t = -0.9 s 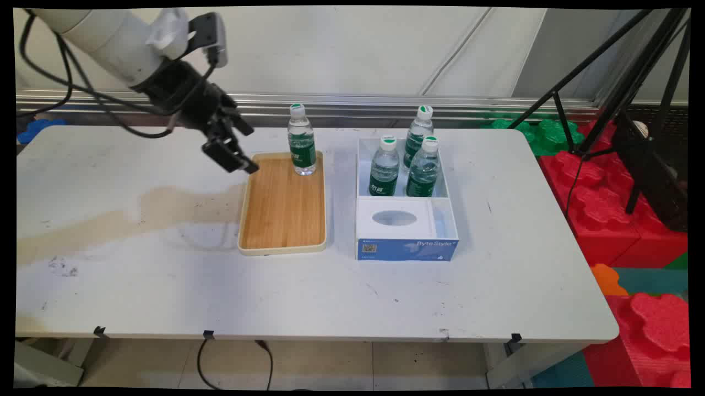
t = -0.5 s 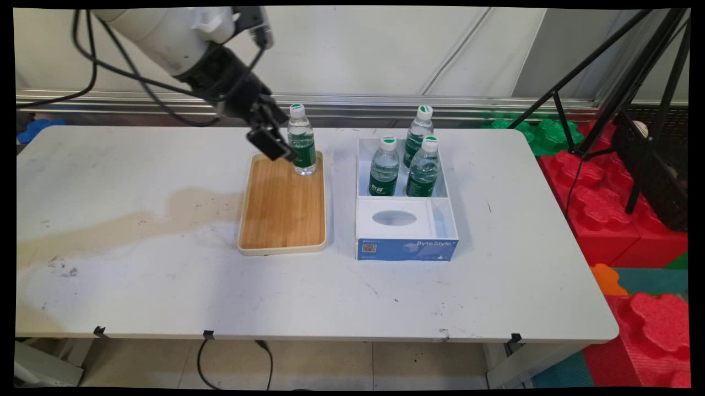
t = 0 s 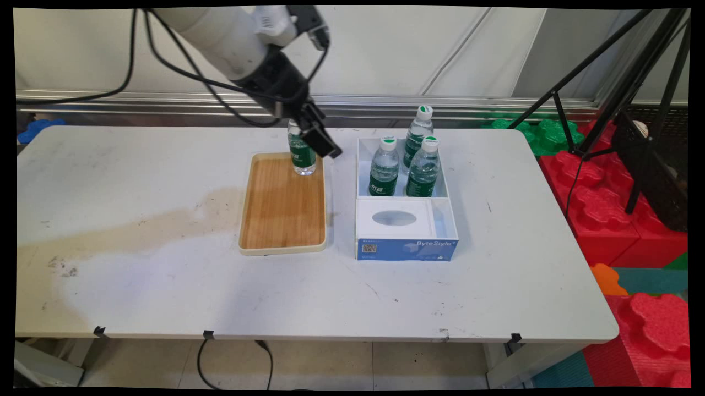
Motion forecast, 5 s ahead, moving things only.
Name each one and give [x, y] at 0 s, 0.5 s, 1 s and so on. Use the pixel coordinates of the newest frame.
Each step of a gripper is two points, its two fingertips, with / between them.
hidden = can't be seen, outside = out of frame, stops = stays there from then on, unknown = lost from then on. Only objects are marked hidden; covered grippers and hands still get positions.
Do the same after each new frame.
water bottle with green label: [383, 174] [383, 174] [383, 174] [383, 174] [387, 172] [388, 156] [386, 129] [359, 111] [309, 114] [268, 117] [260, 120]
black robot gripper: [337, 154]/[324, 119] [367, 158]/[355, 130] [383, 167]/[372, 138] [399, 176]/[389, 146] [404, 175]/[398, 153] [406, 160]/[399, 138] [405, 132]/[398, 111] [376, 114]/[370, 94] [324, 118]/[320, 97] [281, 121]/[279, 100] [273, 123]/[271, 104]

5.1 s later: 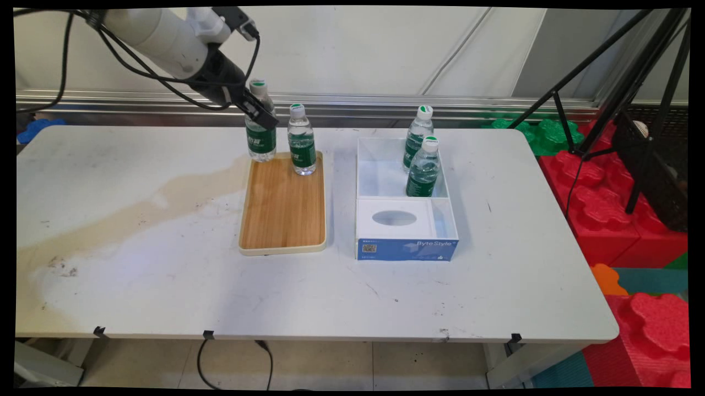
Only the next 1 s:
water bottle with green label: [260, 122] [265, 138] [264, 144]
black robot gripper: [273, 124]/[271, 106] [277, 140]/[275, 121] [275, 147]/[274, 128]

